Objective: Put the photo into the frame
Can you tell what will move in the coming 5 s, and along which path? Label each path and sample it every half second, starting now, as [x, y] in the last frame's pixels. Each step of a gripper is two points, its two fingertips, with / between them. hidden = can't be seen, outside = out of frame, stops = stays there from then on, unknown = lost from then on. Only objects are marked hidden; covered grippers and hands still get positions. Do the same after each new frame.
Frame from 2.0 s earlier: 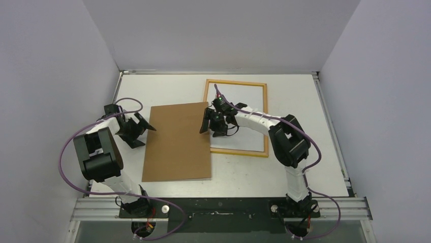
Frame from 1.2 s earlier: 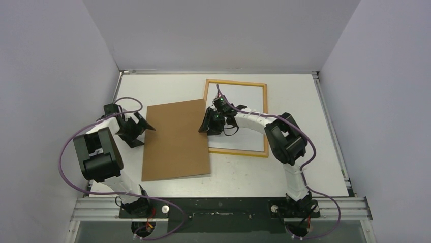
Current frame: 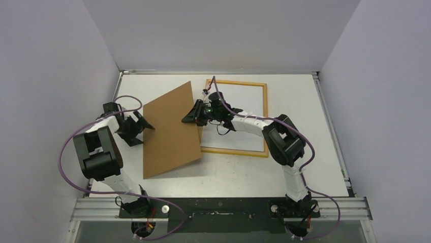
brown backing board: [171, 130] [173, 129] [177, 119] [183, 95] [190, 85] [186, 80] [185, 78] [189, 78] [188, 73] [185, 65] [175, 53]
robot's left gripper: [144, 141]/[154, 129] [142, 141]/[153, 129] [129, 105]/[142, 93] [150, 76]/[162, 66] [153, 55]/[168, 47] [145, 53]/[157, 44] [150, 62]/[160, 51] [162, 69]/[168, 61] [169, 69]/[169, 69] [165, 65]/[165, 65] [155, 47]/[155, 47]
robot's right gripper: [181, 121]/[183, 122] [184, 121]/[184, 121] [185, 111]/[186, 111] [191, 95]/[191, 95] [191, 88]/[191, 88] [183, 88]/[183, 88] [188, 86]/[188, 86] [190, 86]/[191, 85] [192, 87]/[193, 86] [190, 94]/[202, 82] [183, 115]/[194, 95]

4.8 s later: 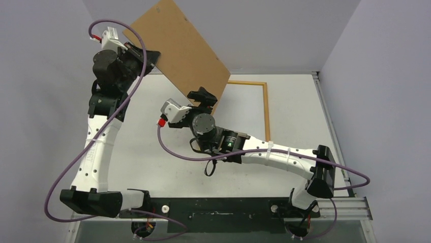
brown backing board: [178, 56] [171, 51] [169, 61] [187, 72] [190, 74] [189, 73] [191, 74] [208, 87] [224, 100] [238, 108] [238, 110]
robot's left gripper: [158, 51]/[158, 51] [149, 43]/[149, 43] [147, 46]/[147, 46] [158, 49]/[158, 49] [157, 47]/[157, 47] [154, 40]/[154, 40] [152, 40]/[152, 39] [153, 68]/[157, 60] [156, 83]/[161, 74] [180, 110]/[188, 101] [192, 116]/[197, 110]
robot's right gripper: [187, 105]/[200, 88] [180, 122]/[191, 101] [210, 71]/[230, 60] [235, 53]/[244, 53] [231, 59]/[234, 57] [225, 66]/[225, 66] [226, 65]/[226, 65] [231, 66]/[231, 66] [245, 77]/[245, 77] [260, 88]/[261, 88] [260, 92]/[260, 93]

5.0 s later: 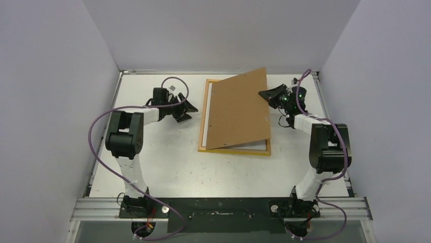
robot's left gripper: [192, 116]/[198, 110] [197, 118]/[200, 115] [199, 117]/[202, 115] stops
robot's right gripper: [260, 92]/[260, 93] [259, 93]/[259, 93] [257, 92]/[257, 92] [256, 94]/[256, 94] [254, 94]/[254, 95] [254, 99]/[256, 102] [254, 107]/[261, 114] [256, 108]/[264, 114] [259, 111]/[262, 113] [257, 107]/[265, 113] [262, 105]/[273, 111]

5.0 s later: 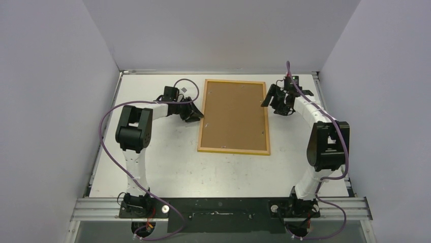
brown backing board: [234, 115] [234, 115] [232, 119] [227, 124] [223, 129] [220, 133] stops
wooden picture frame: [234, 116] [234, 116] [232, 119] [227, 125] [223, 130] [220, 134] stops
robot's left gripper: [201, 119]/[203, 116] [197, 118]/[202, 115] [195, 110]/[201, 106] [202, 111]/[204, 109] [192, 123]/[194, 121] [184, 132]/[187, 130] [183, 123]/[189, 120] [191, 130]/[197, 128] [189, 134]/[195, 131] stops
robot's right gripper: [262, 106]/[273, 111] [264, 114]/[275, 119] [259, 117]/[270, 122] [256, 117]/[265, 121] [248, 124]/[257, 127] [245, 134]/[254, 136] [242, 132]/[253, 132] [236, 148]/[246, 147] [236, 151]/[243, 150] [239, 151]/[246, 150] [241, 150]/[248, 150]

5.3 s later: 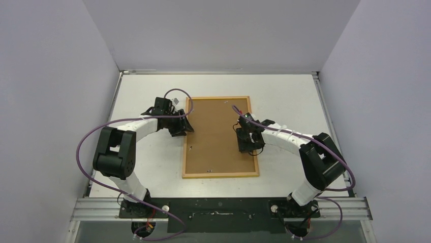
robot's left gripper: [187, 134]/[193, 131] [188, 133]/[193, 130] [188, 133]/[194, 130] [183, 129]/[193, 125] [176, 138]/[188, 133] [180, 138]/[190, 134] [181, 138]/[188, 134] [181, 139]/[188, 135] [181, 139]/[188, 136] [183, 139]/[187, 137] [186, 139]/[188, 137]
robot's right gripper: [242, 150]/[249, 149] [242, 152]/[250, 151] [242, 153]/[250, 152] [242, 144]/[252, 143] [243, 130]/[254, 131] [235, 115]/[243, 116] [234, 116]/[241, 117] [236, 115]/[244, 115] stops

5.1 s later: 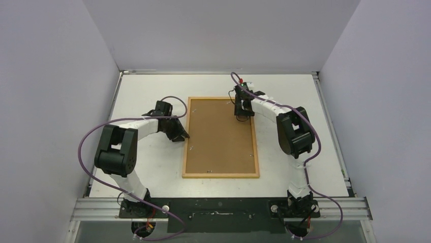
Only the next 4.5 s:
robot's right gripper: [240, 114]/[246, 114] [240, 114]/[247, 114] [241, 114]/[248, 115] [244, 114]/[251, 115] [245, 112]/[254, 114] [251, 116]/[260, 118] [250, 118]/[257, 120] [251, 117]/[256, 118] stops

